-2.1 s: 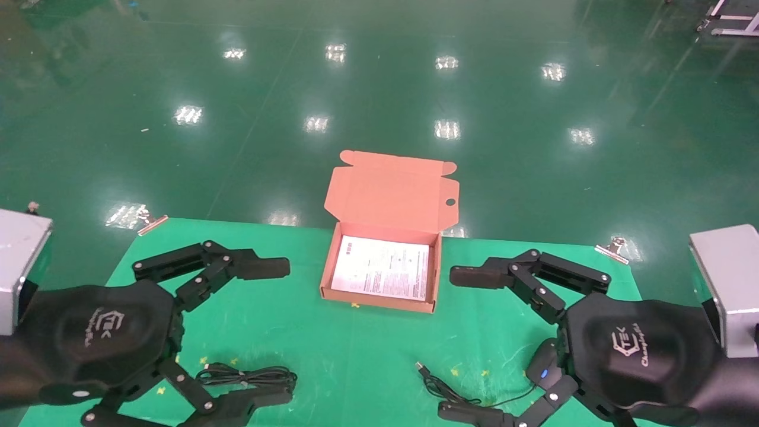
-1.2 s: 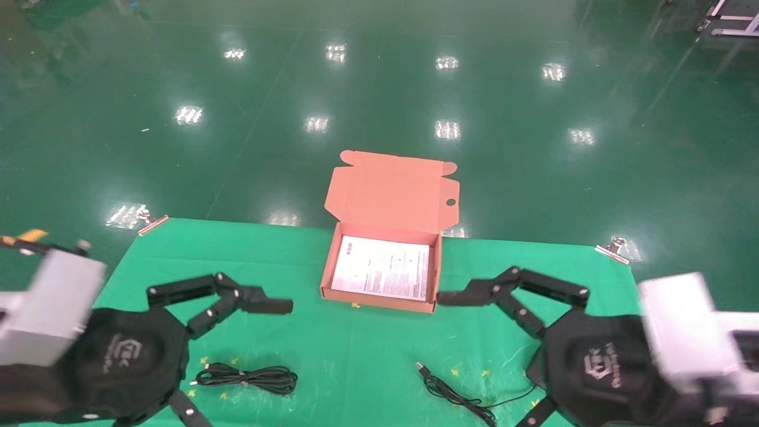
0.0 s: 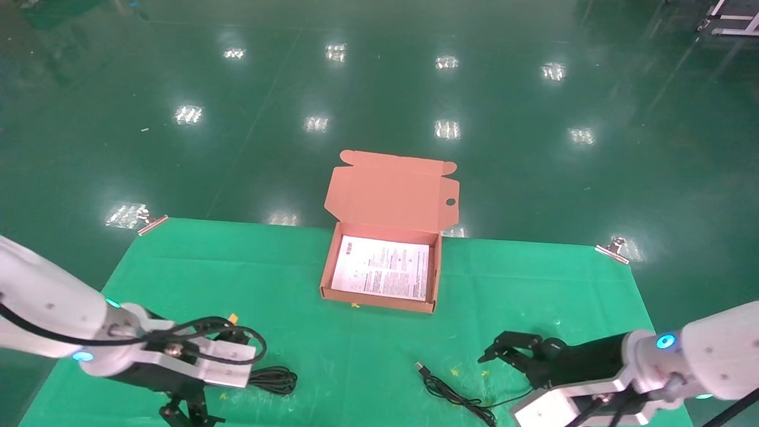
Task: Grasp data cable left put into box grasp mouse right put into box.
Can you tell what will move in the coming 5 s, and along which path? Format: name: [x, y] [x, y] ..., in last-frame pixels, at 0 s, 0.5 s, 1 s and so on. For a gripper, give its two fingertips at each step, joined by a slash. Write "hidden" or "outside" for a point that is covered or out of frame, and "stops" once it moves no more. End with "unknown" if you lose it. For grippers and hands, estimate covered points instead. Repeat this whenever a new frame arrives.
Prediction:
black coiled data cable: [247, 378] [247, 378] [247, 378] [247, 378] [247, 378] [247, 378] [248, 378] [255, 353] [275, 260] [297, 153] [277, 142]
black wired mouse: [547, 363] [547, 363] [547, 363] [547, 363] [547, 363] [547, 363] [547, 362] [547, 350] [490, 280] [420, 196] [385, 202]
robot's left gripper: [218, 420]/[238, 363] [235, 414]/[242, 363] [244, 409]/[246, 362] [239, 408]/[241, 363] [241, 404]/[243, 366] [243, 396]/[244, 375] [244, 390]/[245, 382] [252, 363]/[253, 357] [272, 260]/[272, 254] [289, 166]/[289, 160] [273, 152]/[272, 145]
robot's right gripper: [518, 426]/[486, 374] outside/[479, 379] [479, 426]/[462, 376] [473, 426]/[458, 377] [472, 423]/[458, 379] [467, 416]/[458, 387] [463, 406]/[460, 396] [473, 350]/[473, 346] [474, 195]/[474, 191] [403, 93]/[404, 88] [378, 93]/[379, 88]

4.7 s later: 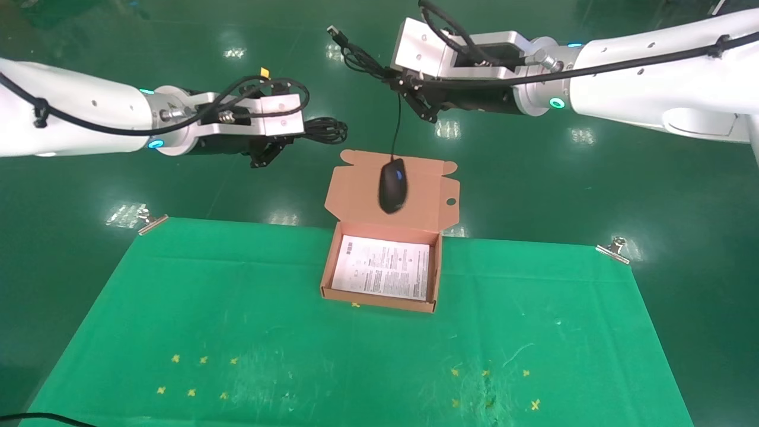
black coiled data cable: [300, 129] [261, 150] [229, 168] [225, 170] [234, 174] [276, 195] [318, 217] [361, 238] [383, 248] [386, 255] [387, 264]
black wired mouse: [393, 185] [379, 213] [365, 239] [359, 260] [372, 281] stops
robot's left gripper: [288, 149]/[287, 142] [254, 163]/[253, 157] [214, 178]/[213, 172] [209, 180]/[209, 174] [209, 180]/[208, 174] [224, 187]/[223, 181] [300, 212]/[299, 207] [356, 241]/[356, 236] [378, 253]/[378, 247] [374, 242]/[374, 232] [362, 215]/[357, 189]
robot's right gripper: [390, 85]/[391, 80] [373, 111]/[374, 106] [351, 171]/[352, 167] [356, 208]/[357, 205] [375, 239]/[377, 236] [377, 244]/[380, 237] [415, 227]/[423, 207] [462, 220]/[478, 185] [472, 224]/[491, 183] [470, 212]/[489, 169] [471, 199]/[487, 153]

